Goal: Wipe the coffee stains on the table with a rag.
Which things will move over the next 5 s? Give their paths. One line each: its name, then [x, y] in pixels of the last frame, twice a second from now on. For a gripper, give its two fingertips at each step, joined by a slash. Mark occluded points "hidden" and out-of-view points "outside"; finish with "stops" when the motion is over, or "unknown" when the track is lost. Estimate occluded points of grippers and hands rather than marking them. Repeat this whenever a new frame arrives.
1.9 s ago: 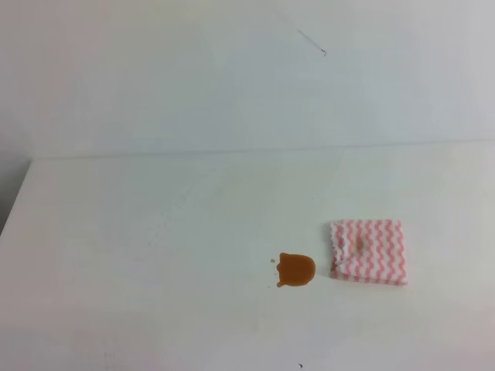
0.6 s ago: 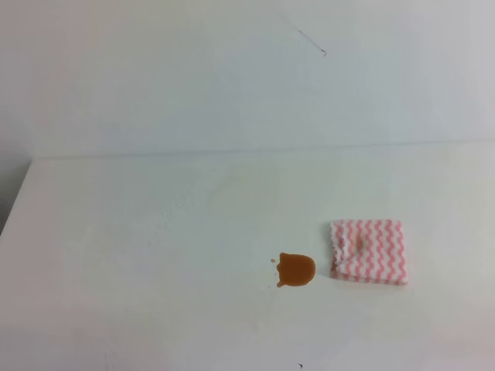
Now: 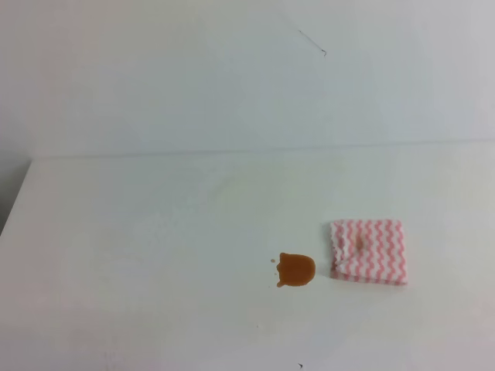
pink and white zigzag rag: [369, 251] [369, 251] [369, 251] [369, 251] [369, 253] [371, 258] [376, 266] [377, 263] [382, 248] [361, 237] [279, 281]
robot's right gripper: outside outside outside [367, 218]/[397, 199] [364, 262]/[381, 250] [376, 264]/[383, 259] [359, 250]/[398, 221] [373, 267]/[402, 241] [395, 254]/[396, 253] [363, 241]/[364, 241] [293, 294]/[294, 293]

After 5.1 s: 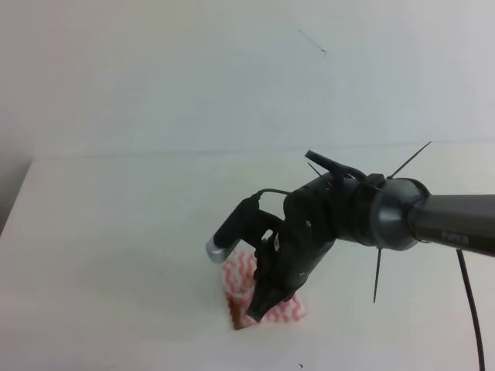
pink and white zigzag rag: [261, 292] [367, 250] [307, 280] [247, 310] [292, 269] [331, 255] [350, 262] [352, 269] stops
robot's right gripper: [304, 298]/[304, 297] [377, 292]/[377, 291] [270, 348]/[271, 348] [206, 354]/[207, 353] [322, 224]/[323, 224] [379, 223]/[379, 223] [340, 233]/[357, 219] [340, 231]/[363, 213] [356, 226]/[357, 226] [469, 75]/[470, 74] outside

